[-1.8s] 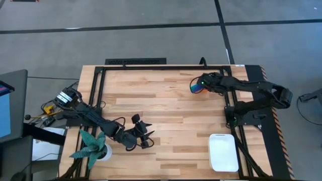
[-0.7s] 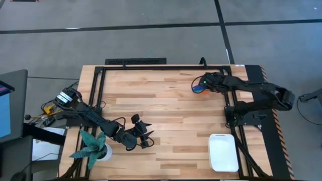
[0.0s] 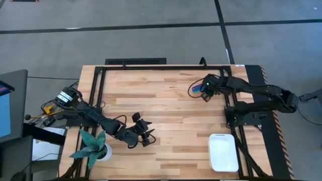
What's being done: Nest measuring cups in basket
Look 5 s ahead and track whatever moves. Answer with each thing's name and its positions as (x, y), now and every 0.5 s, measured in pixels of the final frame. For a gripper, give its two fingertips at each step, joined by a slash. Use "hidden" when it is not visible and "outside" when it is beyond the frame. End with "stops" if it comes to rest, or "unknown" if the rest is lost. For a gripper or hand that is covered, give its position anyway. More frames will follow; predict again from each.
stack of colorful nested measuring cups: (202, 88) (202, 88) hidden hidden hidden hidden hidden hidden (211, 141) (220, 150) (221, 152)
robot's left gripper: (153, 123)/(155, 129) (154, 120)/(156, 126) (154, 117)/(156, 123) (154, 116)/(156, 121) (154, 116)/(157, 121) (154, 115)/(157, 121) (155, 115)/(157, 120) (157, 115)/(160, 121) (160, 115)/(161, 121) stops
robot's right gripper: (206, 90)/(210, 87) (203, 95)/(206, 86) (204, 92)/(208, 83) (204, 92)/(207, 85) (205, 89)/(206, 87) (207, 91)/(208, 88) (206, 105)/(208, 102) (212, 126)/(214, 124) (212, 144)/(215, 141) (221, 154)/(224, 152) (221, 157)/(225, 156)

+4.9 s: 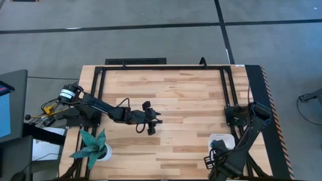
robot's left gripper: (161, 114)/(163, 120) (161, 114)/(162, 120) (161, 114)/(161, 120) (160, 114)/(161, 120) (161, 113)/(162, 118) (162, 116)/(162, 118) (160, 117)/(160, 118) (157, 120)/(157, 120) (143, 108)/(143, 108) (135, 98)/(135, 98) (136, 99)/(136, 99)
robot's right gripper: (221, 156)/(224, 155) (221, 156)/(225, 155) (217, 155)/(222, 155) (217, 156)/(224, 155) (209, 151)/(218, 149) (188, 133)/(193, 128) (175, 112)/(178, 107) (150, 123)/(150, 118) (164, 107)/(163, 103) (188, 101)/(188, 97) (196, 103)/(195, 100)

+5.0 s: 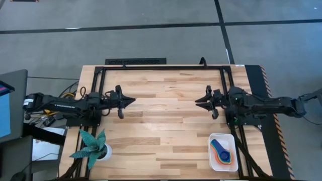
robot's left gripper: (136, 99)/(136, 99) (134, 99)/(134, 99) (134, 103)/(134, 103) (131, 104)/(131, 104) (127, 104)/(127, 104) stops
robot's right gripper: (196, 103)/(195, 100) (199, 106)/(198, 103) (203, 106)/(202, 104) stops

